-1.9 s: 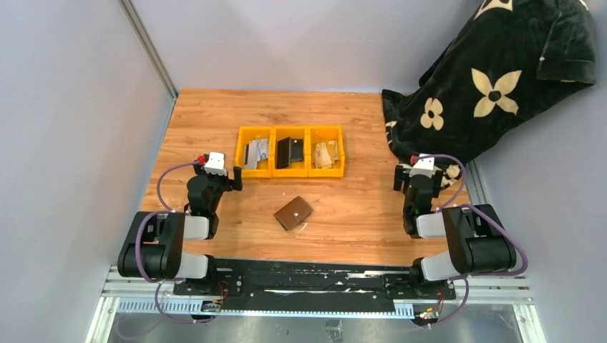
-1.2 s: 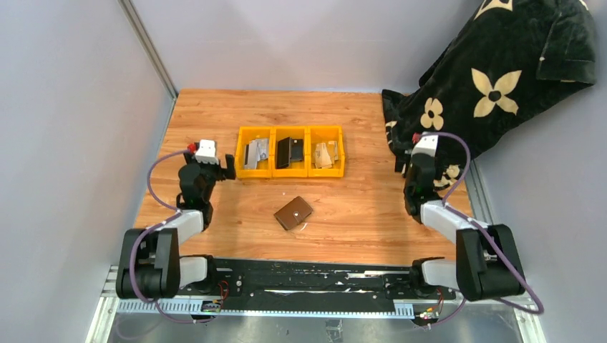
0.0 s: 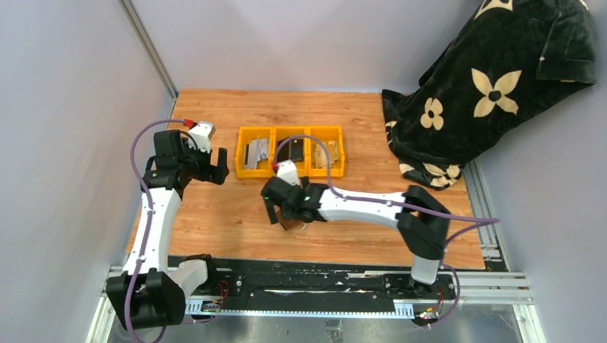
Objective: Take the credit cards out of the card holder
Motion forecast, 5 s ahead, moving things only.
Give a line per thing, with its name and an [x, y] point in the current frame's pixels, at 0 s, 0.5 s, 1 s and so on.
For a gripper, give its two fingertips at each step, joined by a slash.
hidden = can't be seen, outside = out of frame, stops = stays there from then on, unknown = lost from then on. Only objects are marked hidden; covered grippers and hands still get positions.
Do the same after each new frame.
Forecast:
brown leather card holder: [293, 213] hidden hidden hidden [297, 215] hidden [302, 215] [302, 215] [301, 216] [286, 195] [266, 171]
robot's left gripper: [203, 162]/[229, 170] [200, 159]/[226, 167] [205, 159]/[230, 168] [208, 160]/[232, 168] [207, 160]/[232, 169] [208, 159]/[232, 168] [209, 160]/[233, 169] [210, 159]/[234, 168] [214, 161]/[237, 168] [227, 172]/[247, 173] [236, 172]/[250, 165]
robot's right gripper: [274, 212]/[301, 204] [278, 222]/[301, 210] [303, 227]/[325, 213] [286, 219]/[312, 209] [286, 214]/[312, 207] [296, 221]/[322, 214] [291, 220]/[317, 212] [289, 220]/[315, 212] [293, 220]/[312, 213] [280, 199]/[300, 192] [265, 179]/[285, 172]

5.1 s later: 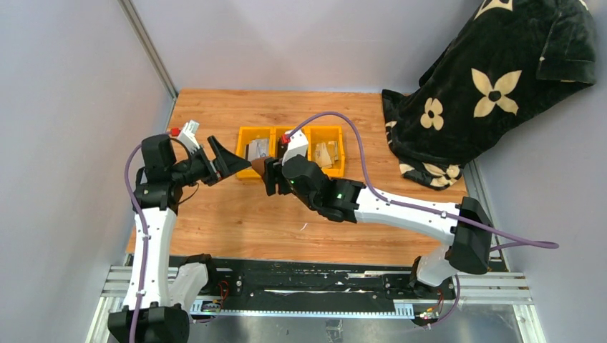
brown leather card holder: [264, 169] [250, 161] [243, 158] [247, 163] [249, 167] [249, 172] [249, 168] [245, 165] [240, 163] [236, 162] [235, 163]
robot's left gripper: [236, 170]/[250, 162] [236, 160]/[241, 150] [236, 153]/[237, 151] [242, 153]/[243, 153] [243, 153]/[244, 153] [244, 158]/[245, 159] [242, 163]/[247, 167] [245, 170]/[246, 171] [236, 166]/[239, 166] stops
robot's right gripper: [263, 175]/[283, 168] [241, 166]/[263, 157] [228, 178]/[256, 161] [246, 176]/[265, 158] [251, 195]/[261, 177] [253, 183]/[256, 175] [254, 175]/[255, 173] [255, 172]/[256, 170] [249, 157]/[268, 149] [237, 165]/[255, 156] [240, 157]/[249, 153]

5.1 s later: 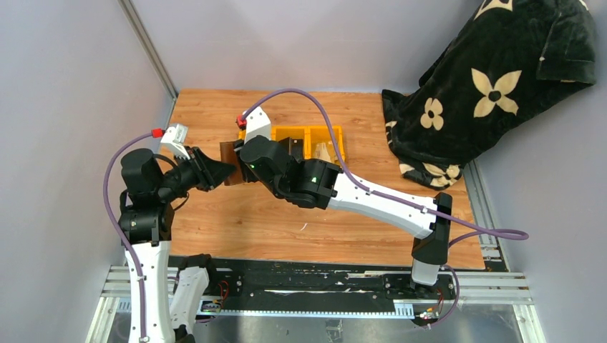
brown leather card holder: [235, 163] [234, 160] [239, 161] [245, 164] [249, 166] [250, 169] [251, 173] [253, 186] [255, 199] [249, 191] [243, 183]
robot's left gripper: [232, 165]/[235, 166] [229, 161]/[232, 162] [231, 162]/[234, 163] [240, 167]/[242, 169] [241, 168]/[243, 170] [242, 171]/[244, 174] [243, 172]/[244, 175] [238, 164]/[246, 177] [233, 166]/[248, 183] [226, 170]/[246, 190] [226, 173]/[246, 193]
robot's right gripper: [240, 157]/[249, 153] [258, 158]/[258, 158] [264, 158]/[279, 150] [257, 184]/[264, 171] [259, 194]/[262, 182] [271, 179]/[276, 166] [271, 182]/[272, 170] [266, 169]/[266, 169] [260, 180]/[260, 180] [267, 156]/[267, 156] [247, 158]/[247, 158]

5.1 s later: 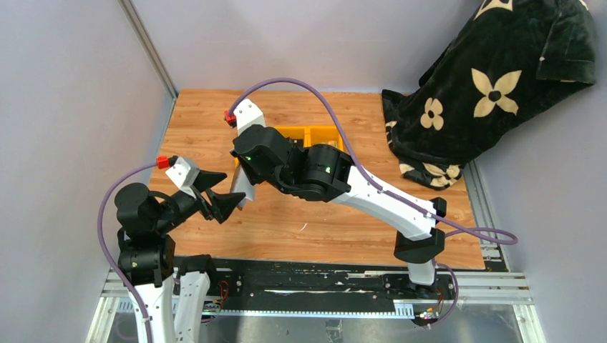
brown leather card holder: [243, 185] [237, 187] [242, 180] [246, 167] [249, 162] [249, 163] [249, 166] [249, 164] [248, 162] [245, 157] [244, 155]
robot's left gripper: [227, 174]/[245, 192] [234, 172]/[234, 172] [233, 159]/[233, 159] [234, 144]/[234, 144] [234, 145]/[234, 145] [234, 146]/[234, 146] [235, 148]/[235, 148] [233, 144]/[233, 144] [231, 141]/[231, 141] stops
robot's right gripper: [245, 160]/[245, 160] [238, 173]/[242, 170] [277, 175]/[289, 160] [286, 188]/[292, 172] [268, 185]/[271, 171] [260, 169]/[260, 157] [257, 155]/[256, 152] [262, 184]/[260, 177] [271, 196]/[269, 190] [266, 181]/[267, 178] [262, 170]/[265, 165]

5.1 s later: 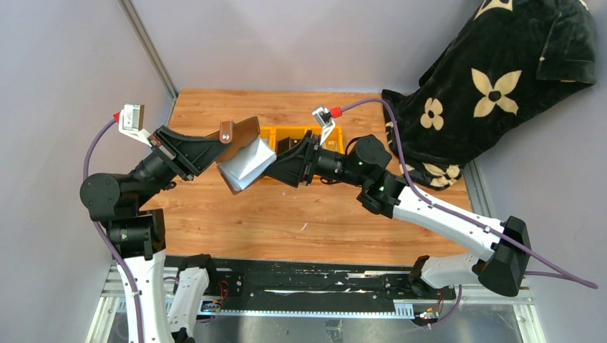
brown leather card holder: [244, 155] [247, 162] [249, 172] [260, 196] [261, 200] [256, 199] [258, 195] [260, 192] [252, 173] [245, 155] [248, 158]
robot's left gripper: [229, 139]/[229, 139] [233, 146]/[233, 146] [224, 140]/[230, 143] [230, 155]/[244, 174] [243, 184]/[247, 192] [247, 188]/[247, 188] [244, 179]/[251, 189] [250, 190]/[250, 191] [240, 168]/[240, 169] [234, 154]/[235, 154] [236, 155]/[236, 155]
robot's right gripper: [262, 169]/[265, 164] [256, 162]/[258, 151] [257, 162]/[257, 162] [263, 189]/[263, 189] [257, 194]/[257, 194] [260, 202]/[260, 195] [270, 203]/[270, 202] [274, 204]/[273, 202] [286, 168]/[295, 153] [286, 167]/[297, 155] [267, 166]/[269, 153]

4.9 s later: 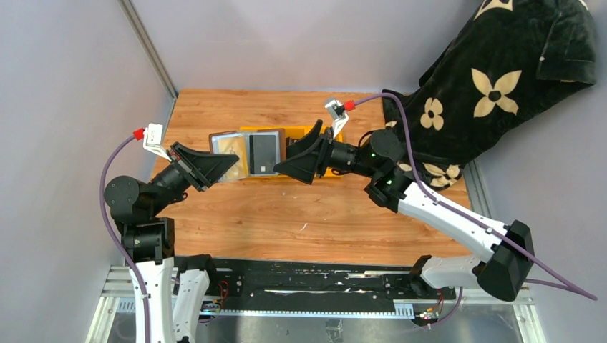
brown leather card holder: [248, 154] [248, 167] [253, 168] [260, 168] [261, 165] [254, 155] [251, 158] [253, 161] [251, 157] stops
robot's left gripper: [236, 154]/[236, 154] [236, 156]/[241, 161] [245, 173]/[247, 177] [246, 176]/[246, 177] [245, 173]/[245, 174] [239, 164]/[240, 164] [239, 167]/[239, 167] [243, 171]/[243, 172] [242, 167]/[243, 168] stops
robot's right gripper: [274, 166]/[276, 154] [258, 164]/[259, 163] [264, 163]/[264, 161] [275, 164]/[275, 163] [286, 158]/[285, 154] [318, 133]/[326, 123] [257, 182]/[261, 171] [258, 175]/[260, 166] [254, 168]/[254, 163] [253, 165]/[253, 162] [251, 161]/[251, 160]

